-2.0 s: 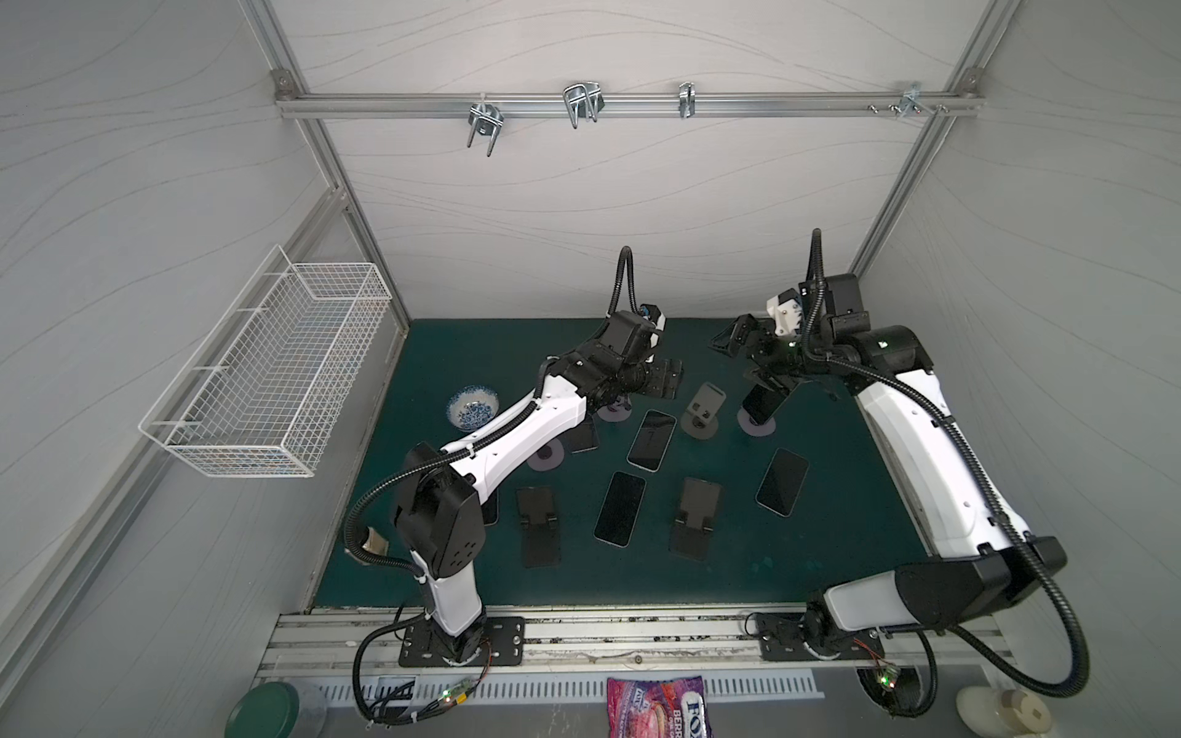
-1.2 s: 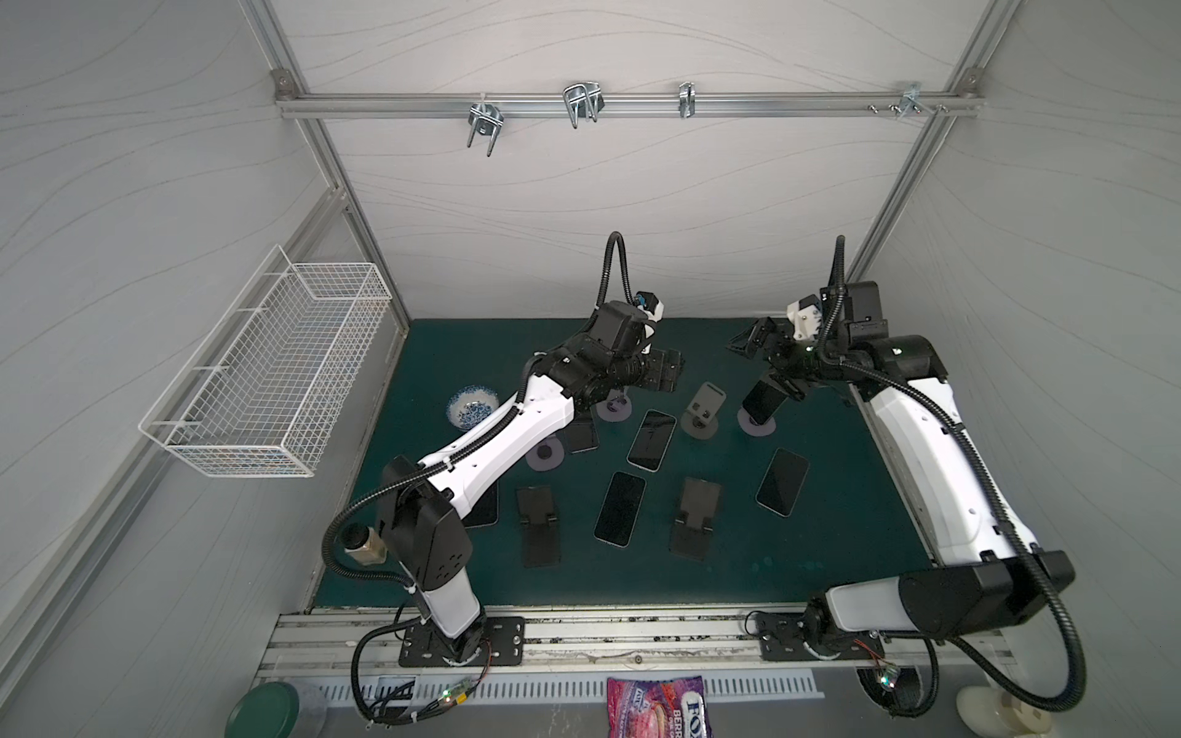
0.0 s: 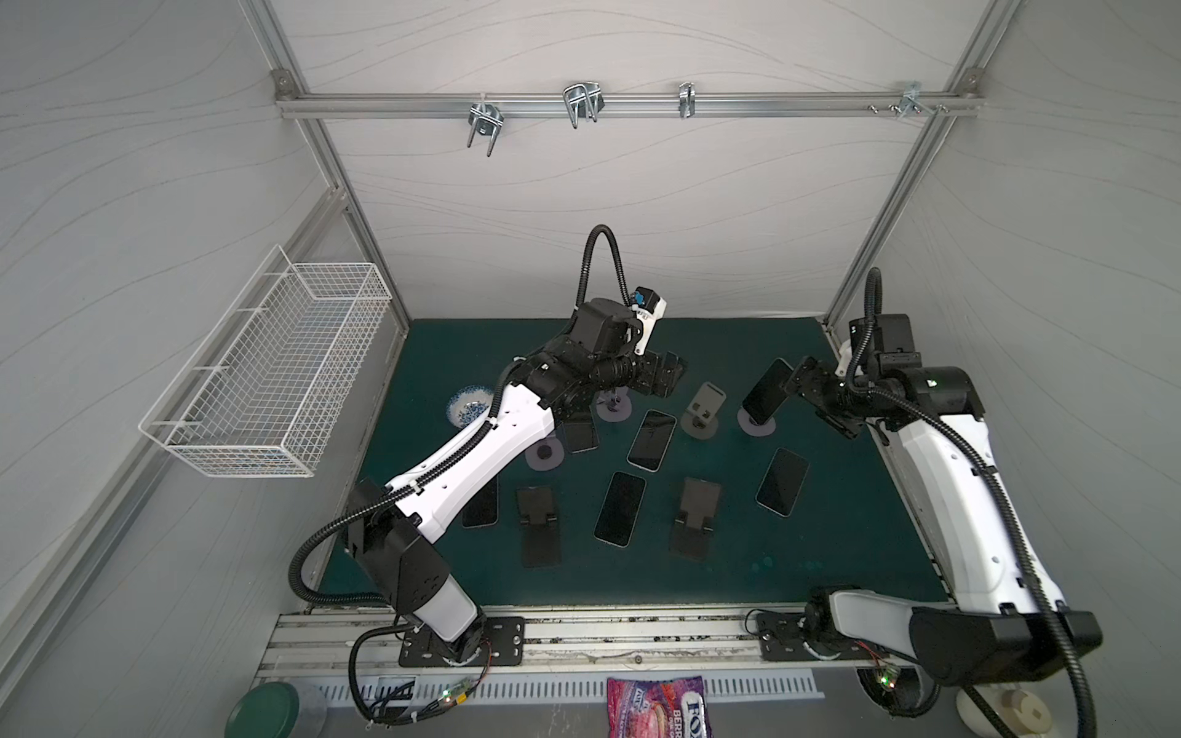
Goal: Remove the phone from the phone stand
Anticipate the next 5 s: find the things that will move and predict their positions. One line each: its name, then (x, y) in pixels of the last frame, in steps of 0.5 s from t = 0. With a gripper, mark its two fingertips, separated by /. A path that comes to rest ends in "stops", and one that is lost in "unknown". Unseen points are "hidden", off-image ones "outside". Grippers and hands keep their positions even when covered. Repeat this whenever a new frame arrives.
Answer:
left gripper: (683, 360)/(670, 393) (707, 378)/(685, 408) (714, 402)/(679, 430) (709, 424)/(664, 444) (704, 429)/(656, 451) (699, 434)/(651, 454) stops
right gripper: (795, 376)/(830, 421) (805, 360)/(830, 406) (786, 369)/(817, 413) (760, 370)/(793, 405) (745, 372)/(787, 401) stops

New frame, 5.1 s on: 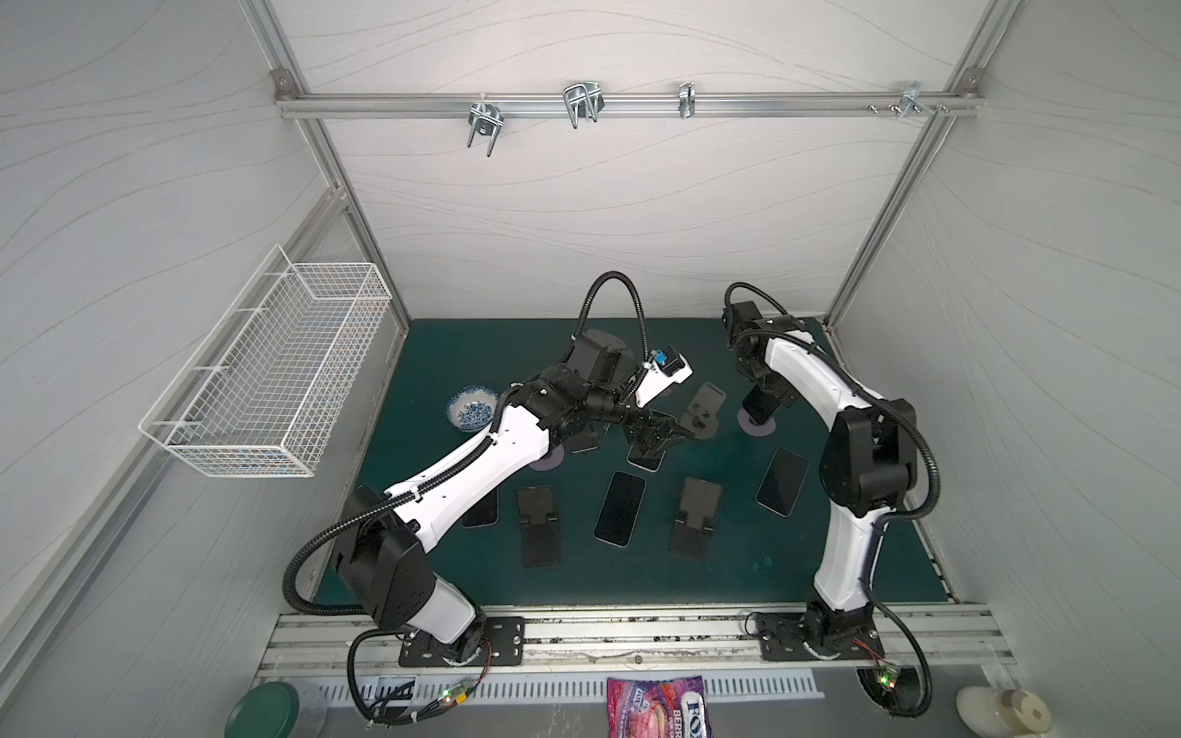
black phone: (768, 391) (768, 391) (768, 391) (769, 393) (770, 395) (770, 395) (769, 395) (769, 388) (776, 379) (790, 378) (796, 393)
right gripper: (745, 371)/(790, 393) (745, 373)/(790, 395) (748, 375)/(788, 395) (754, 378)/(785, 393) (757, 380)/(784, 393) (757, 381)/(784, 394) (756, 382)/(784, 395) (756, 376)/(784, 389) (763, 366)/(791, 381) (779, 366)/(807, 382) (785, 379)/(813, 399)

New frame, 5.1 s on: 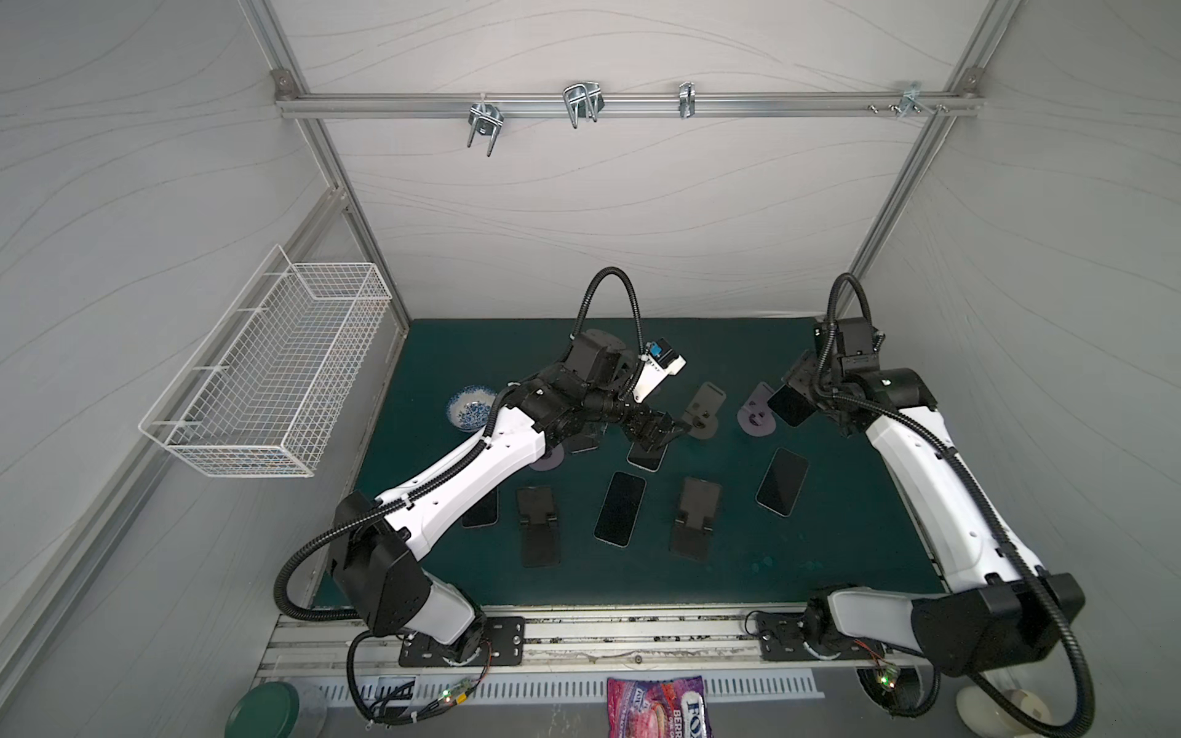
black phone: (797, 397) (781, 436) (765, 472) (752, 467) (745, 461) (741, 459) (737, 458) (733, 458) stops
right gripper: (786, 382)/(814, 402) (772, 416)/(801, 434) (757, 448)/(789, 463) (742, 444)/(775, 454) (734, 439)/(767, 448) (730, 437)/(761, 446) (726, 435)/(756, 443) (721, 434)/(751, 441) stops

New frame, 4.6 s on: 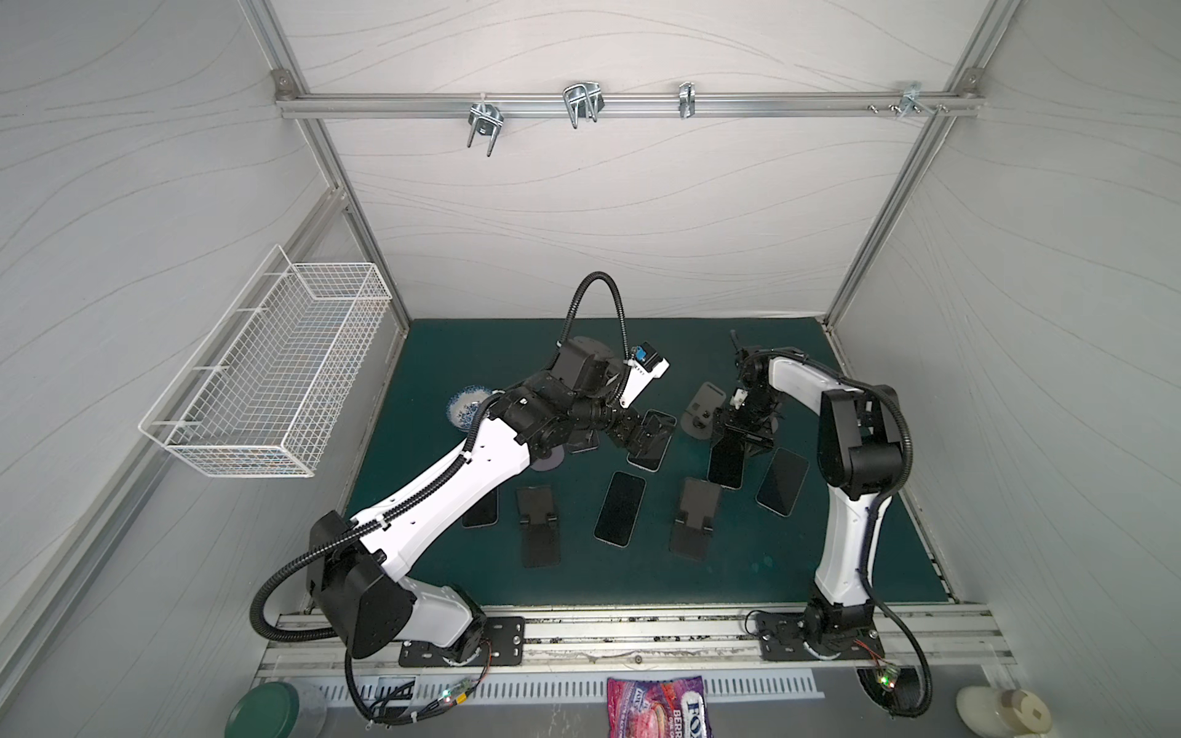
left gripper: (675, 424)/(637, 452) (674, 422)/(635, 450) (674, 421)/(635, 450) (672, 415)/(629, 442) (640, 395)/(613, 432) (582, 386)/(567, 422) (525, 376)/(520, 412) (503, 400)/(505, 430) (482, 424)/(499, 438) (472, 434)/(498, 438) (476, 436)/(502, 438)
right gripper: (716, 432)/(745, 437) (712, 429)/(751, 439) (716, 423)/(758, 437) (724, 408)/(766, 429) (733, 393)/(777, 417) (754, 386)/(797, 411) (775, 378)/(817, 404) (793, 399)/(820, 417) (785, 414)/(805, 433) (773, 415)/(791, 440) (760, 429)/(778, 456)

